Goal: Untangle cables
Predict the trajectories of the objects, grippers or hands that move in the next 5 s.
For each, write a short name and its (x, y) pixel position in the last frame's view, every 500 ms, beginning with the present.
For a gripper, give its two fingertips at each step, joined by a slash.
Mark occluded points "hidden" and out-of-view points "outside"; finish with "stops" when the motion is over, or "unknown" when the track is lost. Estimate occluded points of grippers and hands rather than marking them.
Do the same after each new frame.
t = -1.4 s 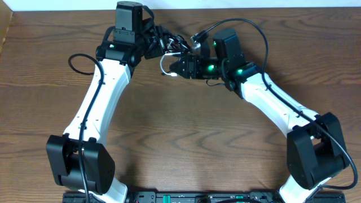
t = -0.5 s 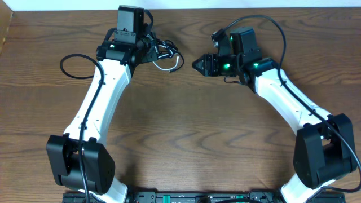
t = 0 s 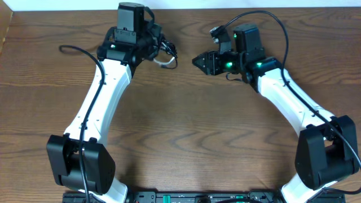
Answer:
black cable: (168, 52) (180, 54) (193, 56) (197, 56) (197, 55) (197, 55) (196, 55) (193, 53) (190, 50) (185, 62) (182, 72)
white cable: (165, 58) (179, 57) (193, 56) (199, 55) (198, 52) (199, 52) (199, 53) (195, 53) (190, 53) (181, 66) (178, 76)
robot's left gripper: (163, 32)/(163, 31) (186, 48)/(187, 48) (194, 53)/(195, 54) (195, 52)/(195, 53) (196, 47)/(196, 47) (196, 47)/(196, 47) (196, 46)/(197, 46) (199, 35)/(200, 35) (191, 30)/(191, 29) (175, 46)/(175, 45) (175, 53)/(175, 52)
robot's right gripper: (194, 60)/(203, 59) (200, 51)/(204, 50) (219, 50)/(224, 50) (215, 57)/(220, 55) (205, 68)/(210, 64) (208, 63)/(208, 63) (202, 51)/(202, 51) (190, 55)/(195, 52) (199, 54)/(210, 50) (201, 57)/(212, 51) (185, 68)/(192, 60)

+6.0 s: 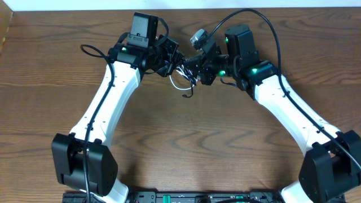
black cable: (189, 76) (177, 81) (175, 81) (179, 82) (180, 82) (177, 84) (176, 91) (189, 100) (204, 108) (205, 106) (196, 94)
white cable: (183, 78) (173, 82) (169, 82) (173, 83) (174, 83) (169, 87) (167, 95) (179, 105) (197, 112) (203, 109) (191, 95)
robot's left gripper: (183, 56)/(184, 55) (167, 65)/(168, 65) (171, 63)/(171, 62) (177, 64)/(177, 63) (177, 64)/(177, 63) (175, 65)/(176, 64) (164, 70)/(165, 69) (169, 74)/(170, 73) (198, 98)/(199, 95) (195, 89)/(201, 75) (189, 77)/(189, 76)
robot's right gripper: (185, 65)/(185, 65) (227, 42)/(227, 42) (200, 62)/(206, 57) (183, 76)/(187, 70) (180, 78)/(182, 75) (181, 75)/(181, 75) (207, 56)/(207, 56) (211, 57)/(211, 57) (241, 56)/(241, 56) (242, 57)/(242, 57) (226, 60)/(227, 60)

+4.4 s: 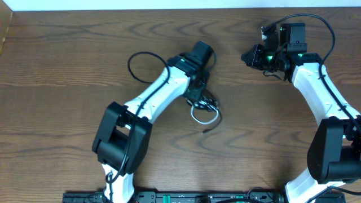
black cable: (206, 108) (196, 95) (197, 90) (196, 67) (196, 50) (197, 51) (200, 55) (202, 59) (199, 66) (201, 70) (197, 68)
white cable: (205, 111) (191, 95) (192, 91) (192, 73) (193, 59) (200, 61) (205, 64) (207, 67) (201, 71) (198, 73) (195, 71)
robot's left gripper: (198, 94)/(203, 80) (189, 77)/(190, 76) (182, 75)/(182, 74) (181, 68)/(181, 67) (185, 44)/(184, 43) (190, 48)/(190, 47) (196, 54)/(196, 53) (196, 59)/(196, 58) (192, 63)/(193, 62) (192, 68)/(193, 67) (183, 62)/(183, 61)
robot's right gripper: (242, 57)/(242, 57) (229, 60)/(229, 60) (210, 65)/(212, 65) (198, 73)/(201, 73) (188, 63)/(193, 62) (185, 54)/(192, 54) (190, 50)/(197, 52) (198, 55)/(199, 55) (217, 62)/(217, 62) (223, 59)/(228, 59) (204, 65)/(212, 65)

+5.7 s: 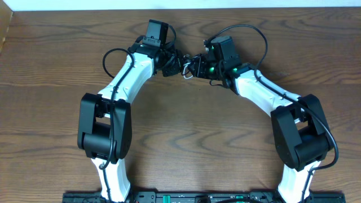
black cable: (189, 64) (191, 61) (197, 60) (190, 65) (193, 61) (198, 50) (192, 48) (179, 52) (180, 54) (182, 59) (196, 53)
white cable: (189, 69) (190, 68) (200, 65) (192, 66) (196, 59) (202, 44) (194, 42) (178, 48) (179, 50) (180, 54) (192, 45)
robot's left gripper: (184, 62)/(184, 61) (184, 62)/(184, 61) (179, 61)/(180, 60) (174, 57)/(174, 57) (192, 49)/(193, 48) (192, 32)/(193, 32) (179, 34)/(180, 34) (167, 35)/(168, 34) (167, 38)/(168, 37) (165, 39)/(166, 38) (172, 38)/(173, 38)
robot's right gripper: (188, 66)/(195, 68) (190, 68)/(190, 68) (218, 64)/(218, 64) (248, 50)/(248, 50) (233, 56)/(235, 57) (209, 60)/(217, 59) (199, 61)/(208, 60) (185, 66)/(193, 66) (182, 63)/(189, 63) (190, 68)/(190, 68) (217, 54)/(217, 54)

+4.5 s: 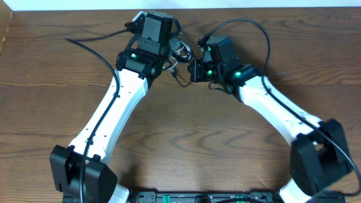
black cable: (182, 59) (196, 53) (195, 55) (187, 59) (191, 61) (194, 63) (200, 67) (201, 69) (200, 70) (204, 67) (206, 64)
white cable: (180, 54) (192, 45) (191, 48) (188, 54) (194, 56) (197, 58) (202, 63) (203, 65) (204, 65) (207, 62) (211, 63)
robot's left gripper: (165, 39)/(166, 38) (172, 38)/(173, 38) (173, 39)/(174, 39) (182, 46)/(183, 46) (190, 48)/(191, 49) (187, 47)/(187, 48) (192, 52)/(193, 53) (194, 53)/(194, 53) (198, 55)/(198, 56) stops
robot's right gripper: (190, 68)/(190, 68) (217, 54)/(217, 54) (235, 44)/(235, 44) (228, 41)/(228, 41) (218, 50)/(224, 51) (218, 52)/(224, 50) (214, 55)/(217, 51) (212, 56)/(213, 51) (194, 60)/(197, 56) (198, 52)/(201, 51) (199, 46)/(200, 46)

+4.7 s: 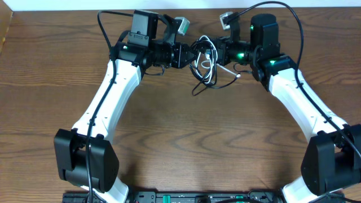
black cable: (205, 66) (206, 63) (206, 60) (192, 56) (175, 55) (186, 57) (196, 59) (205, 63) (217, 65) (206, 78) (199, 85)
white cable: (208, 61) (213, 64) (218, 66) (201, 58) (177, 58) (188, 59) (198, 61) (206, 64) (221, 68) (211, 80) (205, 87)
robot's left gripper: (198, 55)/(198, 55) (198, 56)/(198, 56) (193, 54)/(194, 54) (180, 49)/(181, 49) (173, 48)/(174, 48) (191, 52)/(192, 52) (195, 50)/(196, 50) (202, 52)/(203, 52) (181, 45)/(182, 45) (190, 56)/(191, 56) (200, 69)/(201, 69)
robot's right gripper: (198, 47)/(202, 46) (206, 53)/(206, 53) (233, 59)/(233, 59) (265, 66)/(265, 66) (285, 64)/(289, 65) (225, 57)/(233, 54) (206, 58)/(215, 58) (216, 59)/(216, 59) (235, 69)/(236, 69) (230, 68)/(234, 69) (230, 68)/(233, 69)

